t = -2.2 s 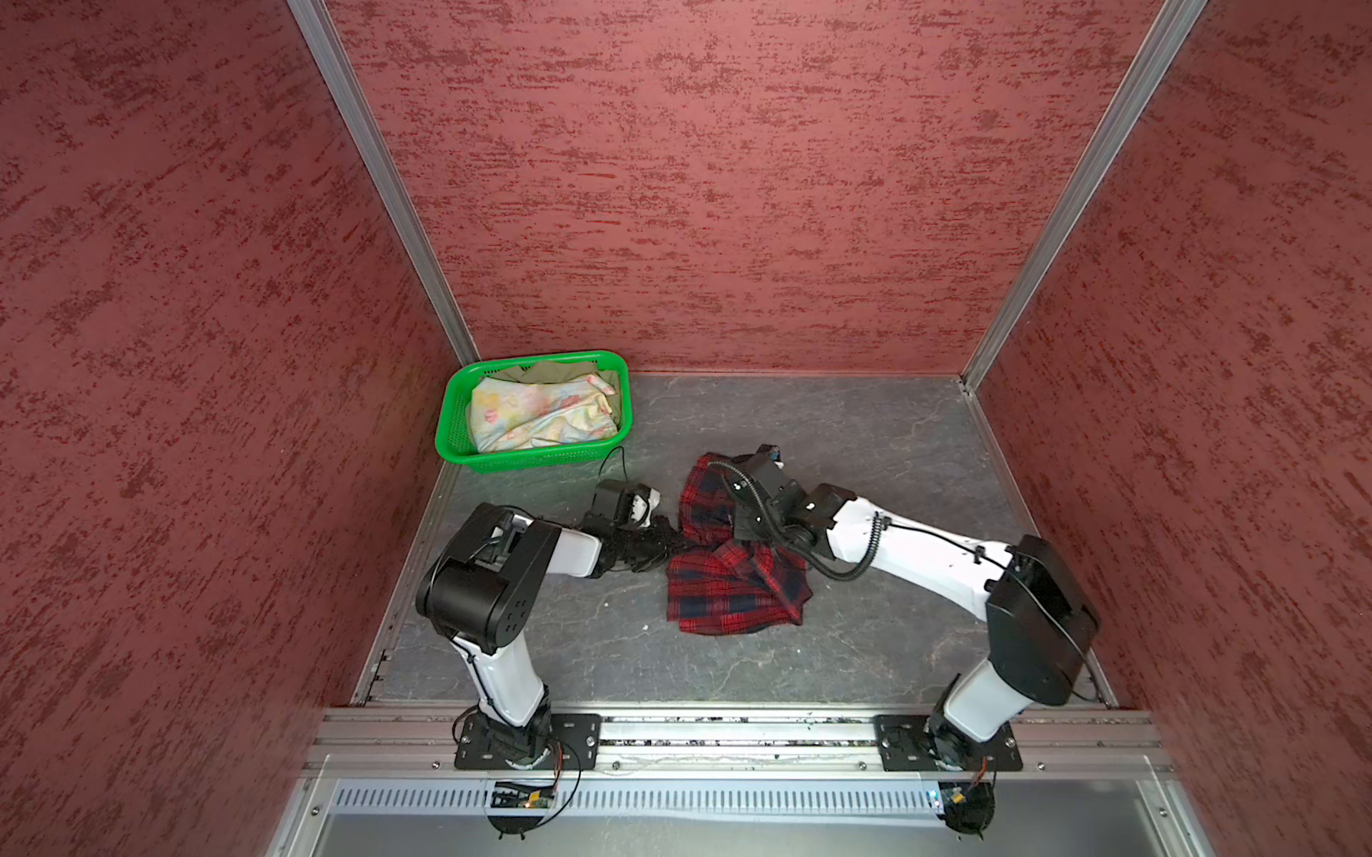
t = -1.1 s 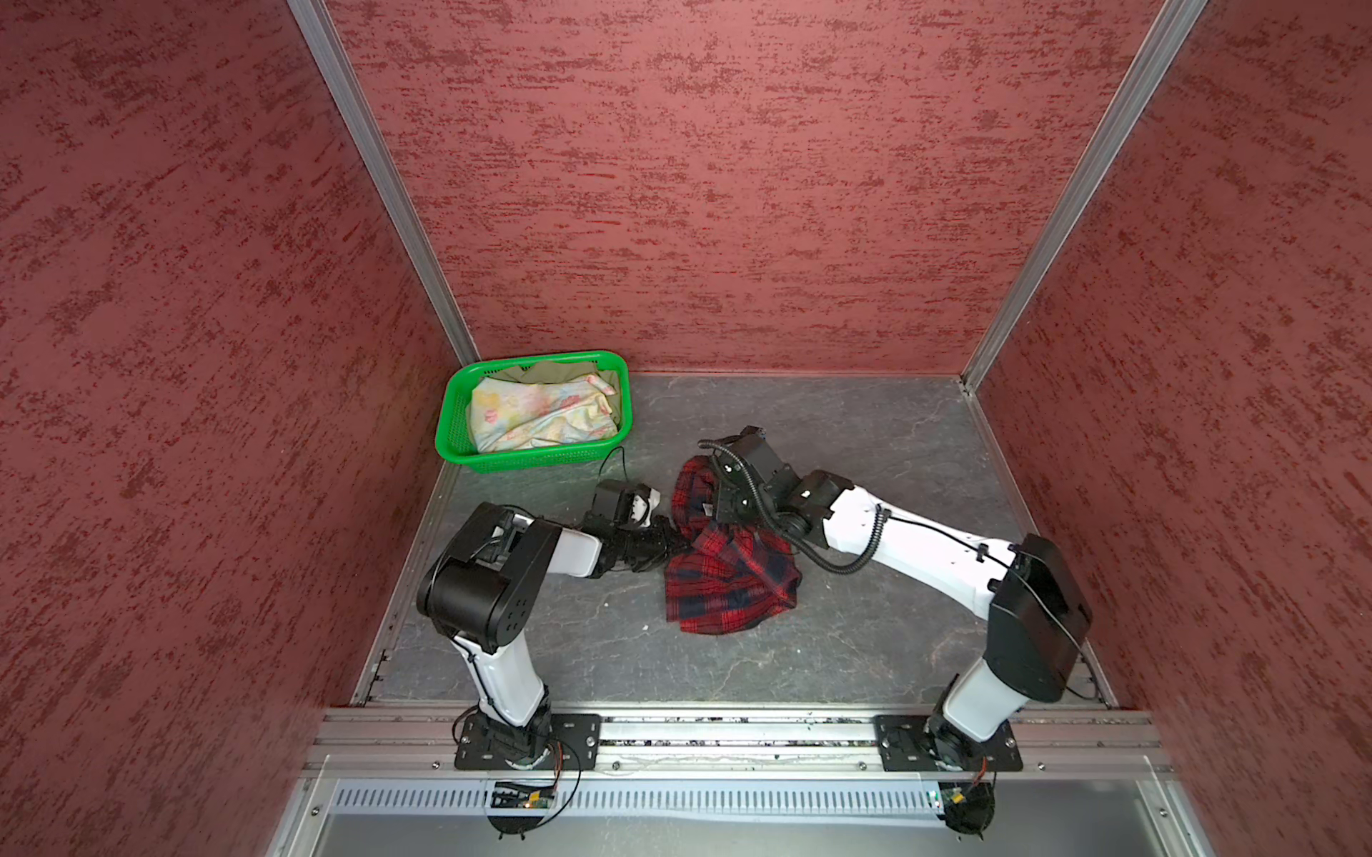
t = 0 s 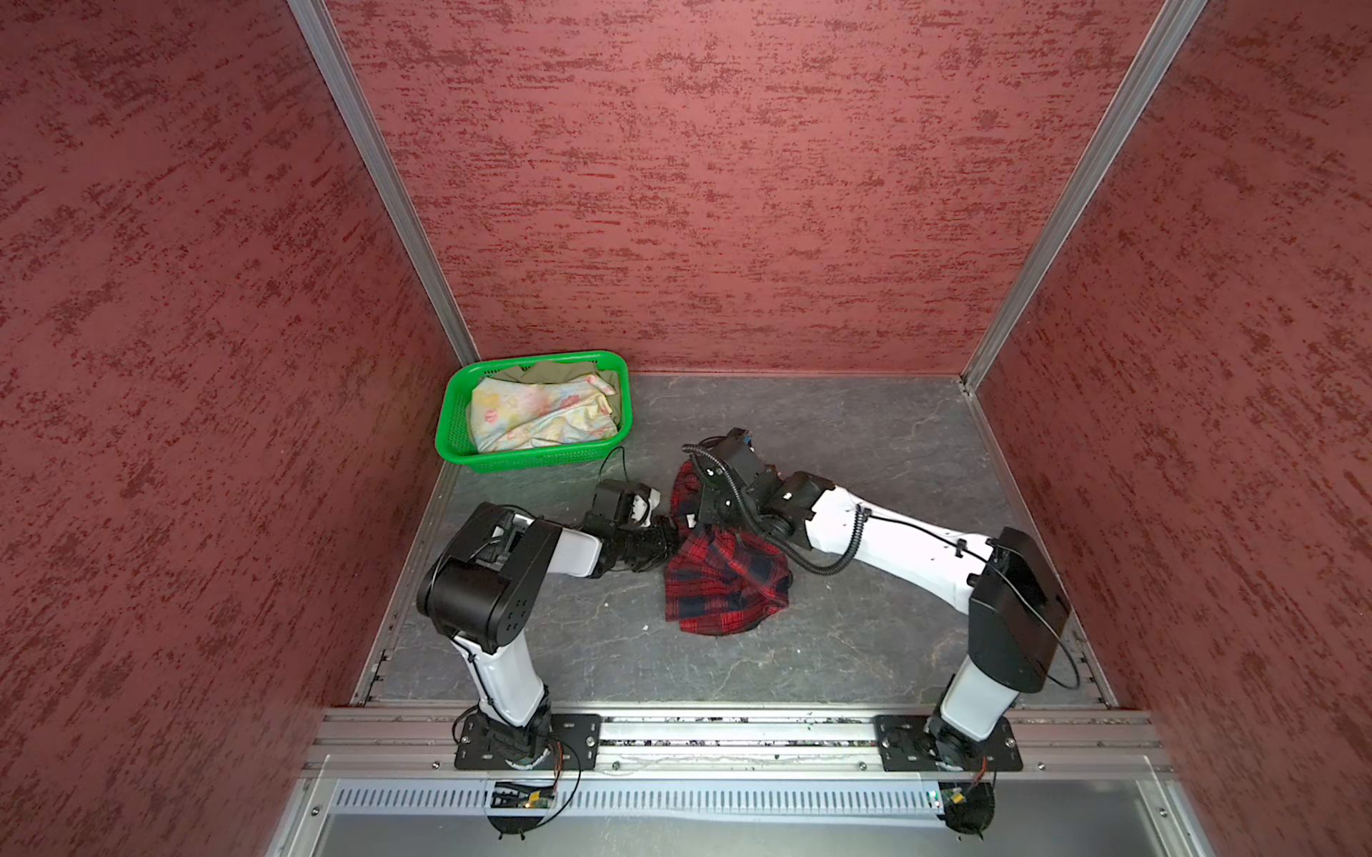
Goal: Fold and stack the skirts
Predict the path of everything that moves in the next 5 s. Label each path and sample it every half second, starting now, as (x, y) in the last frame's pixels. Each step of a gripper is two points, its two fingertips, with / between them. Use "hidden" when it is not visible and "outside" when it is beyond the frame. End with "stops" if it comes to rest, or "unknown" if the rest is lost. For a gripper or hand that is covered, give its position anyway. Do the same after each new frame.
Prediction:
robot's left gripper: (689, 547)/(691, 545) (689, 547)/(691, 545) (689, 547)/(692, 545) (668, 538)/(680, 529) (669, 529)/(678, 527) (707, 555)/(716, 556) (711, 575)/(718, 576) (700, 585)/(704, 585) (701, 583)/(704, 583) (702, 581)/(704, 581) (716, 517)/(727, 519)
robot's right gripper: (703, 501)/(706, 502) (702, 511)/(705, 512) (697, 536)/(701, 538) (674, 527)/(707, 541) (677, 520)/(707, 545) (683, 517)/(708, 546) (686, 518)/(711, 548) (694, 516)/(720, 548) (721, 493)/(744, 527) (765, 490)/(796, 516) (809, 542)/(837, 559)

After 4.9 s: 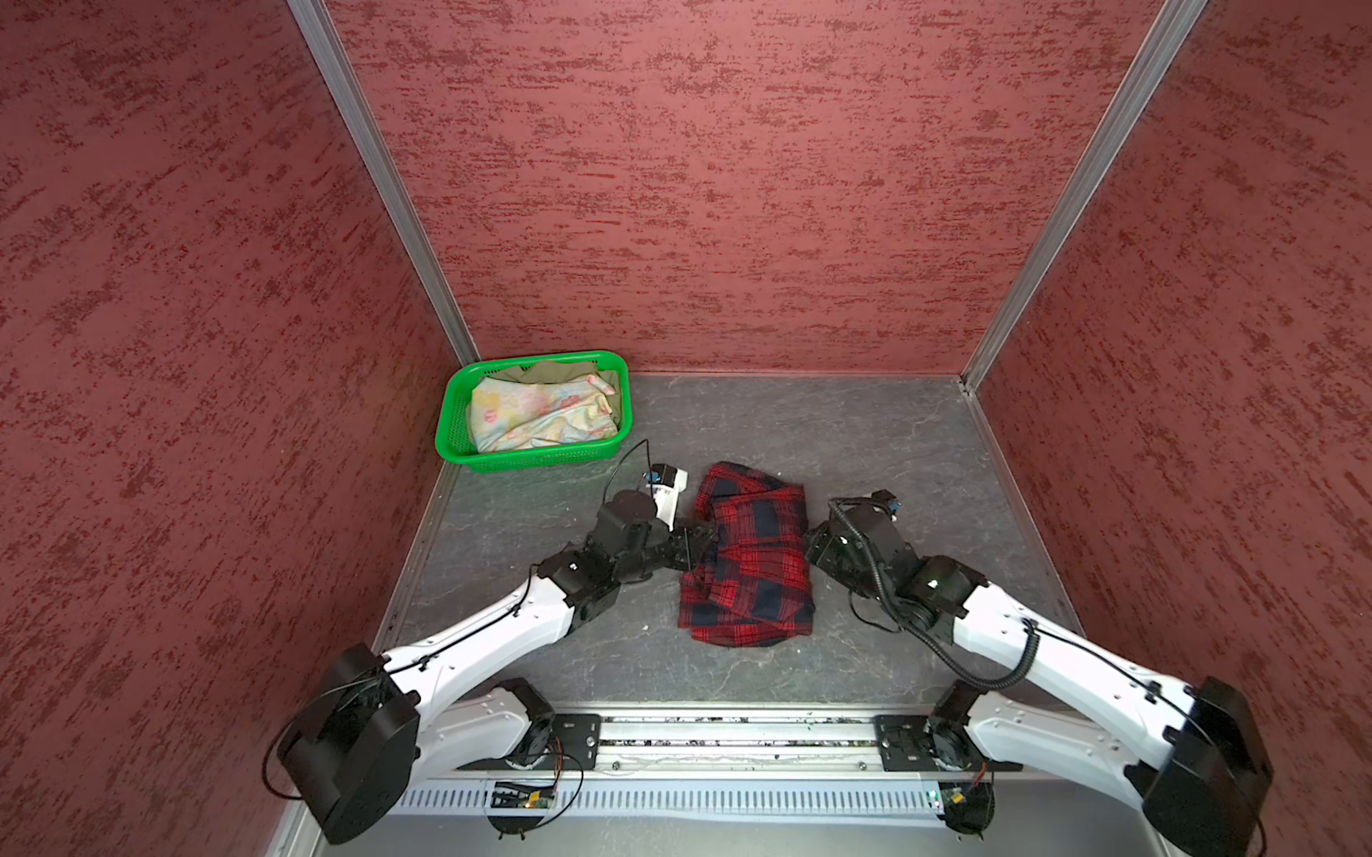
red plaid skirt: (748, 557) (748, 557) (740, 546) (736, 545) (733, 544) (727, 531) (742, 496) (824, 447) (859, 417) (873, 411) (878, 411)
robot's left gripper: (708, 528)/(717, 529) (739, 517)/(747, 518) (746, 513)/(750, 512) (742, 510)/(758, 509) (720, 485)/(743, 482) (703, 492)/(725, 488) (695, 465)/(717, 460) (683, 473)/(706, 467) (673, 473)/(696, 466) (600, 446)/(643, 424) (537, 405)/(579, 390)
robot's right gripper: (805, 537)/(836, 557) (801, 566)/(818, 573) (780, 620)/(794, 623) (795, 533)/(832, 555) (768, 518)/(798, 537) (762, 511)/(769, 515) (779, 460)/(783, 463) (909, 434)/(910, 439) (924, 428)/(924, 433) (931, 416)/(932, 461) (884, 435)/(913, 468)

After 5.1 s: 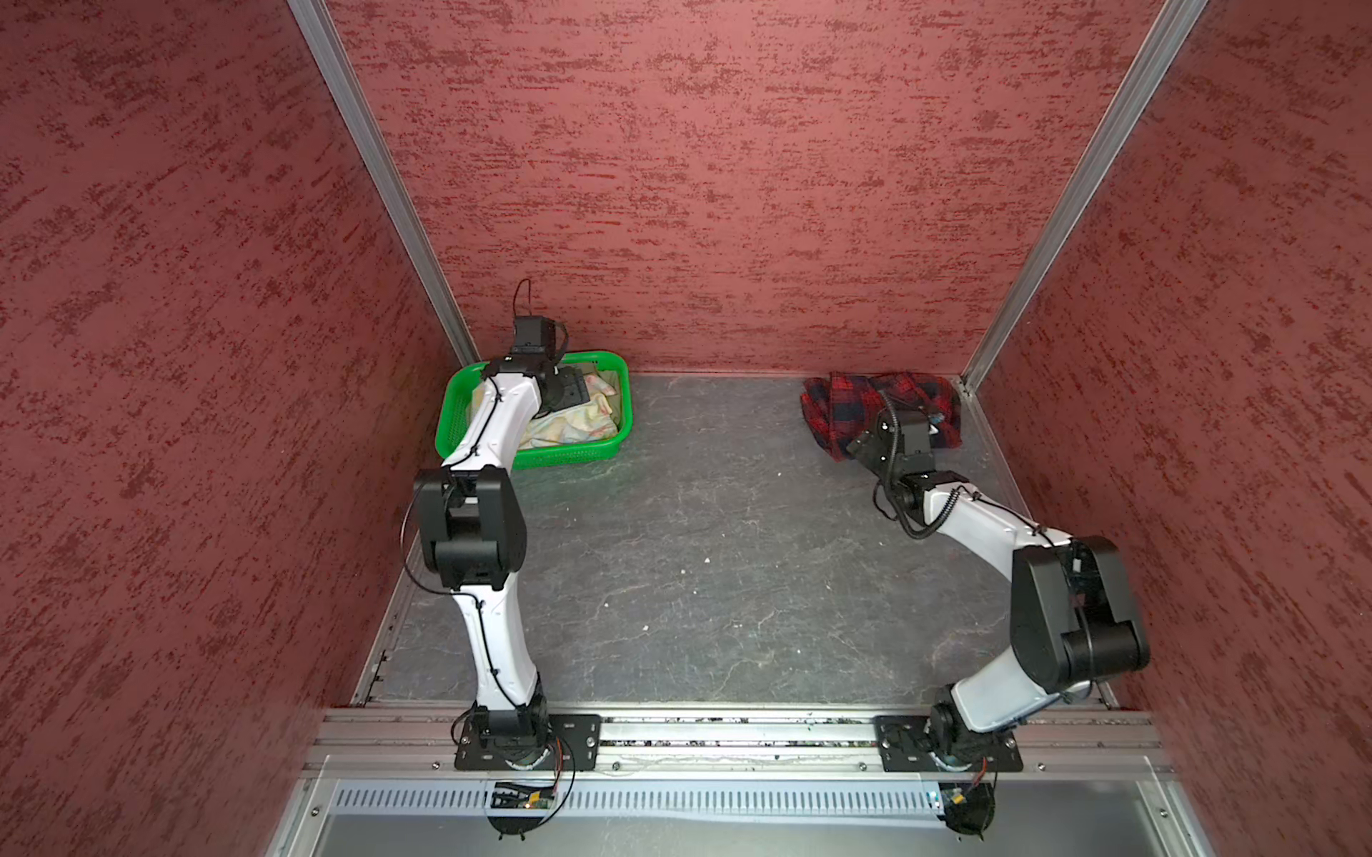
pastel floral skirt: (542, 414) (543, 413) (546, 404) (582, 388) (735, 454) (733, 542) (725, 556) (725, 550) (725, 544) stops
robot's left gripper: (539, 404)/(578, 393) (551, 411)/(573, 408) (559, 384)/(559, 384) (559, 288)/(559, 288) (679, 312)/(679, 312) (697, 381)/(721, 378) (660, 401)/(697, 396) (597, 537)/(633, 525) (595, 595)/(622, 581) (610, 593)/(610, 593) (610, 576)/(610, 576)
robot's right gripper: (862, 433)/(894, 458) (815, 417)/(847, 426) (815, 420)/(849, 428) (829, 408)/(865, 420) (899, 385)/(936, 406) (900, 399)/(939, 421) (805, 477)/(843, 486) (760, 473)/(797, 476) (710, 461)/(747, 458) (661, 456)/(702, 449) (678, 442)/(679, 442)

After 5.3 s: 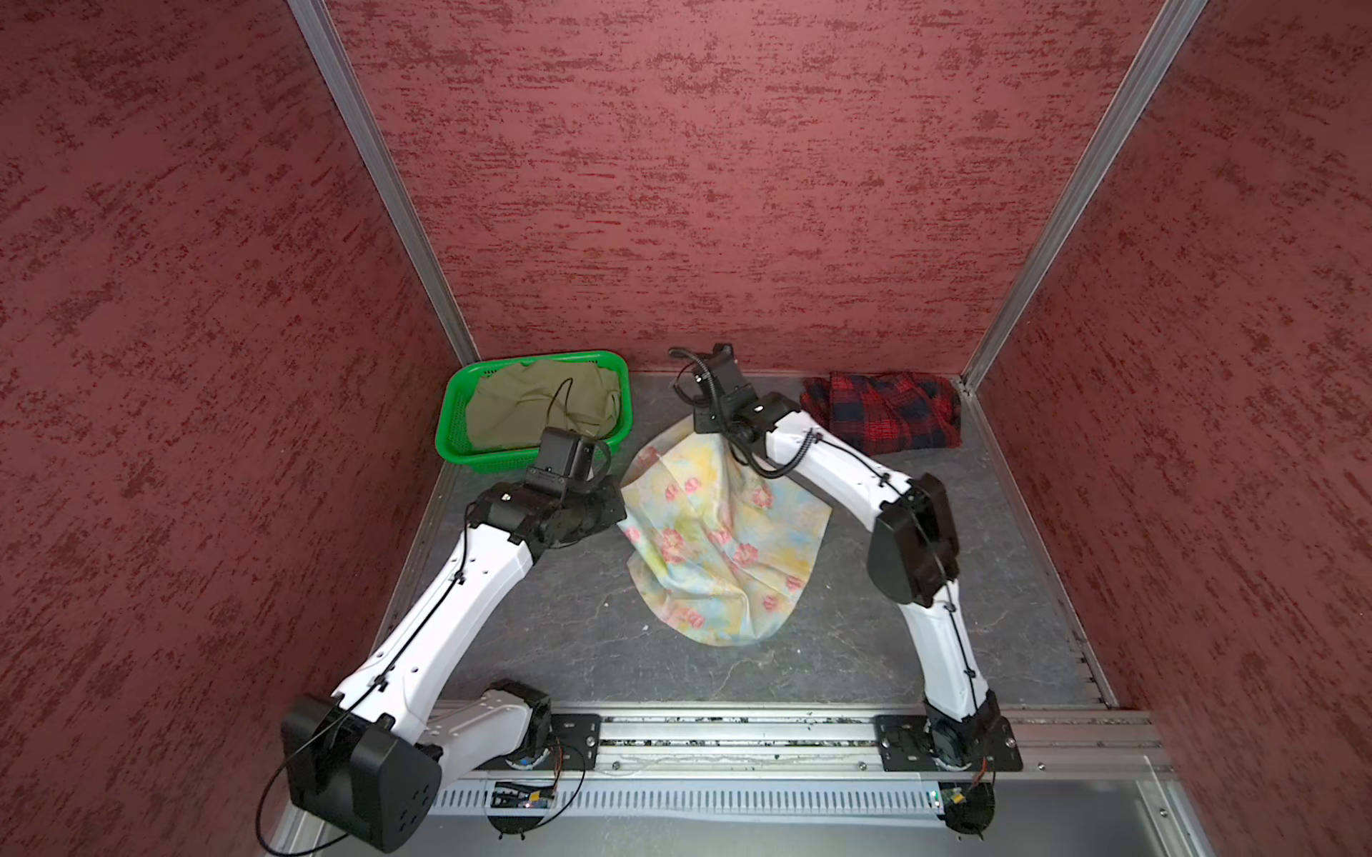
pastel floral skirt: (720, 536) (761, 409) (810, 521) (772, 550) (772, 548) (772, 548) (772, 547) (746, 538) (727, 536) stops
robot's left gripper: (616, 507)/(616, 507) (652, 433)/(653, 433) (667, 439)/(668, 439) (629, 476)/(672, 465) (642, 511)/(691, 512) (649, 532)/(696, 539) (631, 561)/(677, 566) (660, 591)/(707, 599) (660, 545)/(709, 542) (588, 529)/(637, 521) (585, 542)/(629, 532)
robot's right gripper: (718, 403)/(719, 403) (884, 331)/(886, 332) (870, 341)/(872, 341) (771, 395)/(815, 401) (814, 453)/(862, 465) (814, 482)/(860, 496) (796, 485)/(839, 496) (758, 455)/(799, 461) (736, 449)/(774, 452) (796, 463)/(839, 481) (802, 478)/(844, 498)

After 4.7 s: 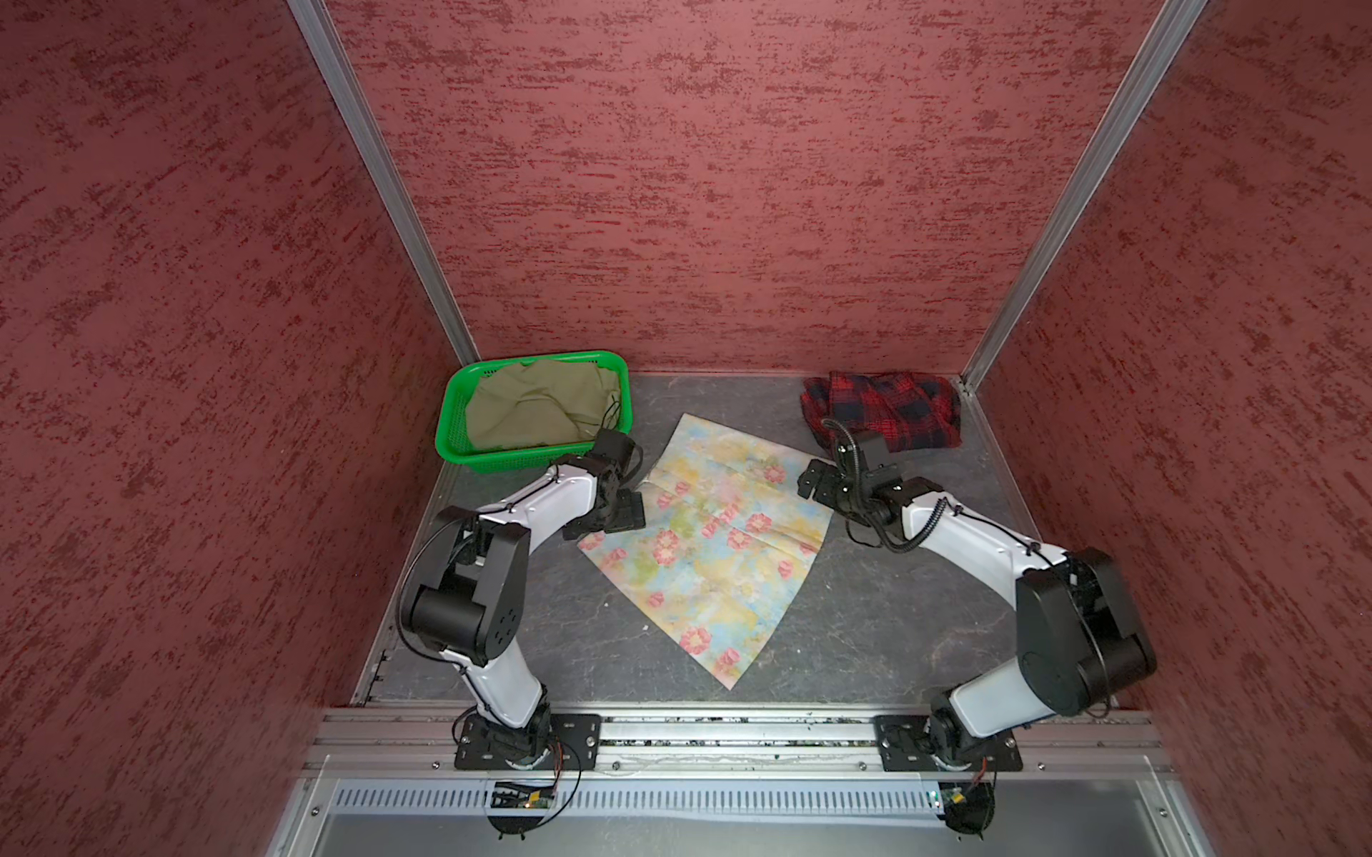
pastel floral skirt: (718, 538) (725, 544) (735, 559) (742, 568) (743, 569) (744, 569) (746, 569) (746, 570) (747, 569) (748, 568) (766, 520)
robot's left gripper: (583, 529)/(631, 522) (594, 553)/(636, 542) (614, 586)/(661, 574) (647, 461)/(689, 454) (664, 452)/(699, 449) (680, 440)/(698, 438) (692, 439)/(693, 439) (693, 440)/(693, 440) (694, 444)/(694, 444) (695, 441)/(695, 441) (686, 410)/(687, 410)
robot's right gripper: (800, 479)/(843, 499) (813, 477)/(855, 499) (810, 453)/(850, 467) (826, 448)/(853, 457) (827, 456)/(847, 463) (833, 455)/(851, 462) (840, 470)/(859, 477) (856, 467)/(876, 478) (852, 462)/(863, 468) (861, 456)/(861, 456) (869, 404)/(870, 404)

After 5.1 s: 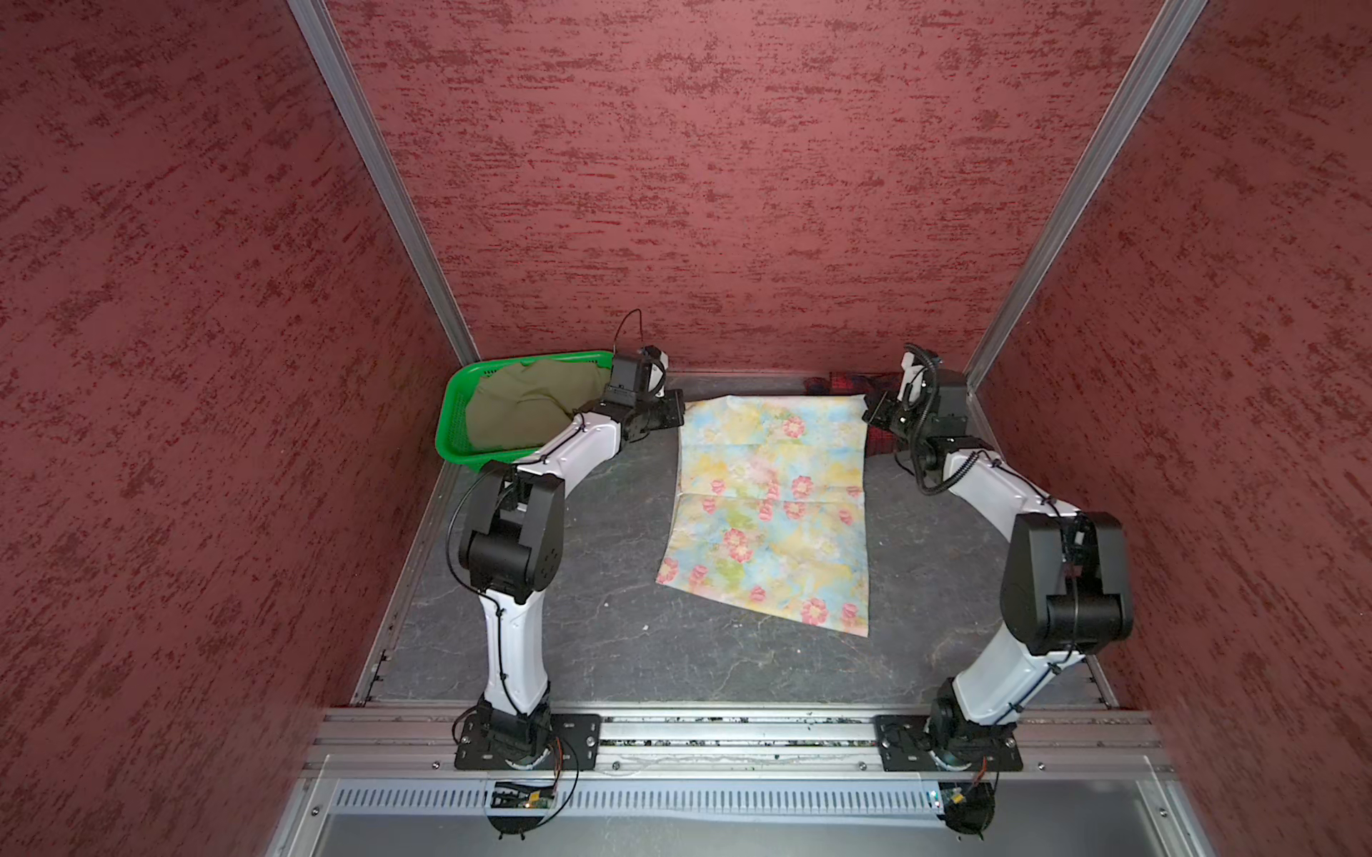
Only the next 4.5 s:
pastel floral skirt: (770, 510) (767, 516) (766, 543) (767, 553) (767, 553) (764, 542) (759, 523) stops
robot's left gripper: (683, 407)/(683, 407) (675, 431)/(675, 431) (665, 504)/(666, 504) (650, 532)/(673, 531) (647, 523)/(680, 519) (662, 553)/(681, 548) (670, 533)/(671, 533) (646, 528)/(675, 518) (653, 509)/(677, 497) (667, 514)/(687, 505)
robot's right gripper: (870, 395)/(870, 395) (875, 420)/(876, 421) (878, 521)/(879, 522) (871, 556)/(880, 561) (861, 566)/(885, 584) (855, 576)/(869, 588) (842, 535)/(846, 538) (832, 500)/(851, 511) (834, 523)/(852, 534) (838, 519)/(855, 530)

